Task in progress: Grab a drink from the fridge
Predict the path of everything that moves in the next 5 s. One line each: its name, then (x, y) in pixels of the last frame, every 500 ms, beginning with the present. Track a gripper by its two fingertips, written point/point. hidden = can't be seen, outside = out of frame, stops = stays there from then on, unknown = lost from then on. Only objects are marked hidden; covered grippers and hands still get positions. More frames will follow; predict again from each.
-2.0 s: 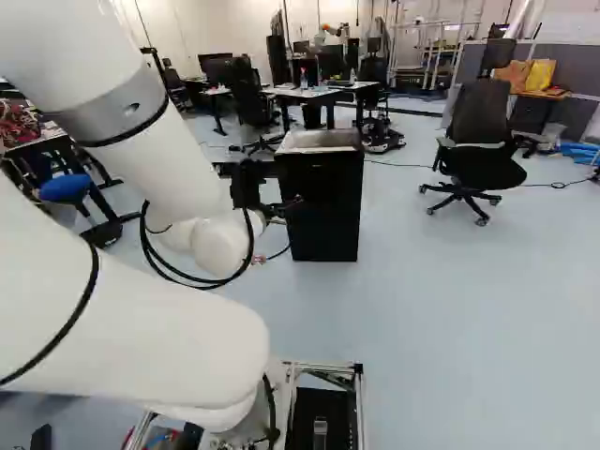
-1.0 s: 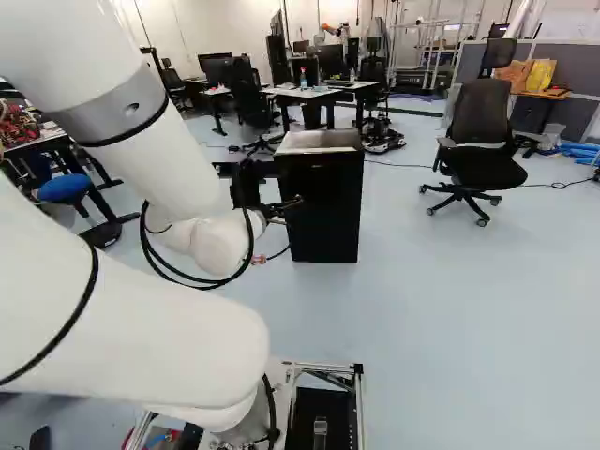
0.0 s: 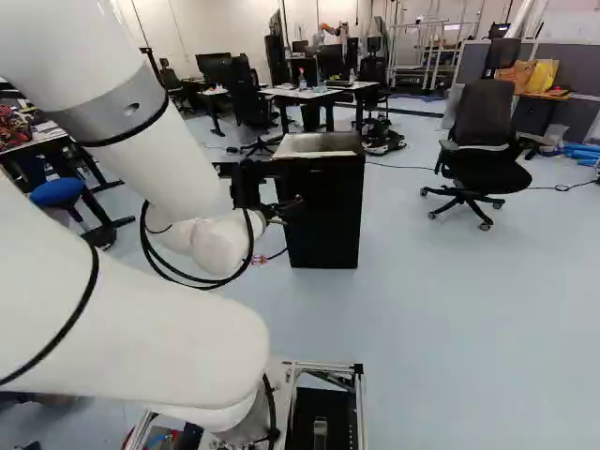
black mini fridge door: (321, 211) (321, 214) (322, 216) (324, 219) (326, 222) (329, 224) (333, 227) (337, 229) stops

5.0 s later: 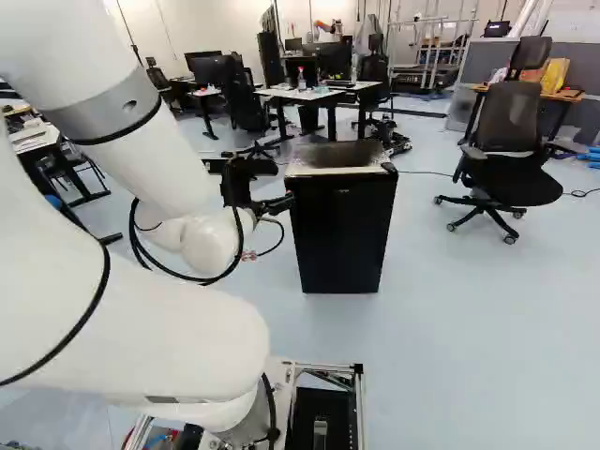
black gripper with orange fingertips: (292, 194)/(244, 187) (291, 194)/(246, 185) (289, 193)/(247, 183) (288, 194)/(250, 183) (289, 198)/(253, 186) (289, 200)/(256, 187) (288, 202)/(259, 188) (288, 205)/(262, 189) (289, 202)/(265, 186) (290, 198)/(269, 181) (293, 197)/(272, 179)

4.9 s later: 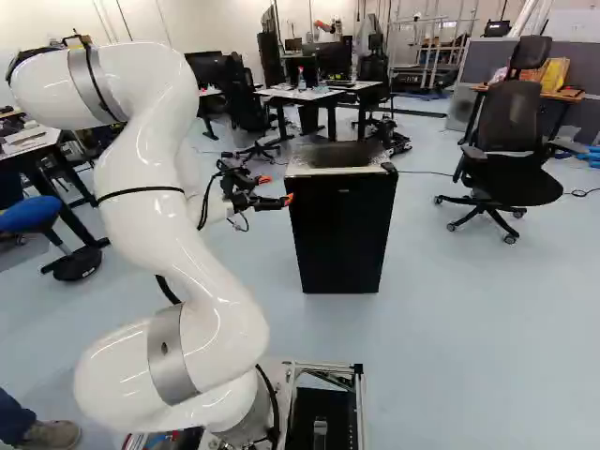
black gripper with orange fingertips: (292, 197)/(271, 179) (297, 196)/(276, 177) (300, 198)/(280, 180) (303, 199)/(283, 181) (306, 200)/(286, 181) (307, 201)/(287, 181) (307, 205)/(286, 184) (306, 205)/(284, 185) (304, 202)/(283, 184) stops

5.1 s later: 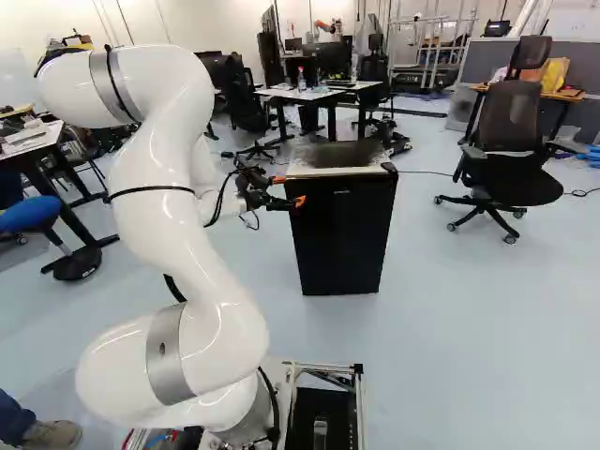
black mini fridge door: (340, 232) (340, 233) (340, 235) (341, 238) (341, 241) (342, 243) (342, 243) (342, 241) (341, 241) (343, 244) (345, 249)
black gripper with orange fingertips: (306, 198)/(286, 179) (308, 200)/(288, 181) (310, 203)/(288, 183) (309, 210)/(286, 190) (309, 215)/(285, 197) (306, 218)/(281, 200) (304, 216)/(280, 197) (306, 213)/(286, 193) (311, 216)/(292, 192) (315, 224)/(296, 196) (321, 233)/(306, 202)

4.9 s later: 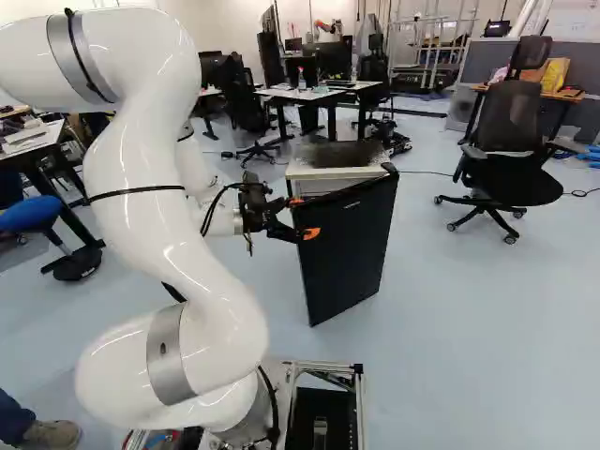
black mini fridge door: (344, 247) (349, 253) (355, 259) (363, 263) (369, 265) (380, 267) (390, 269) (402, 270) (415, 269) (427, 267) (440, 265)
black gripper with orange fingertips: (320, 231)/(304, 201) (326, 242)/(315, 208) (331, 260)/(325, 223) (337, 276)/(342, 235) (351, 278)/(360, 235) (363, 278)/(379, 237) (376, 279)/(397, 239) (393, 278)/(420, 238) (411, 276)/(441, 236) (433, 272)/(464, 232) (455, 263)/(482, 223)

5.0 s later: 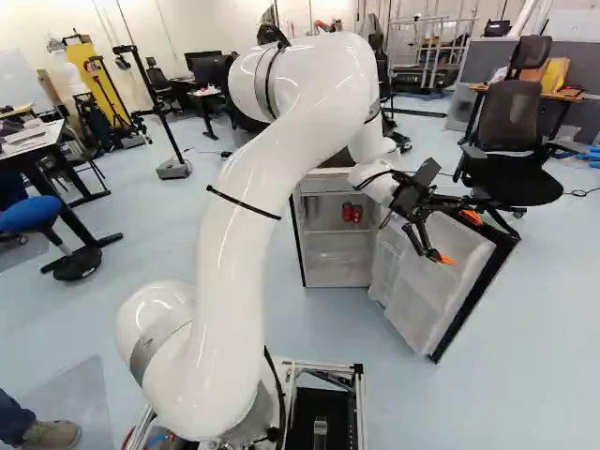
black gripper with orange fingertips: (455, 263)/(482, 223) (462, 253)/(476, 211) (456, 238)/(453, 199) (447, 224)/(430, 189) (429, 215)/(403, 186) (408, 212)/(375, 189) (388, 214)/(351, 195) (370, 224)/(332, 206) (362, 230)/(324, 213) stops

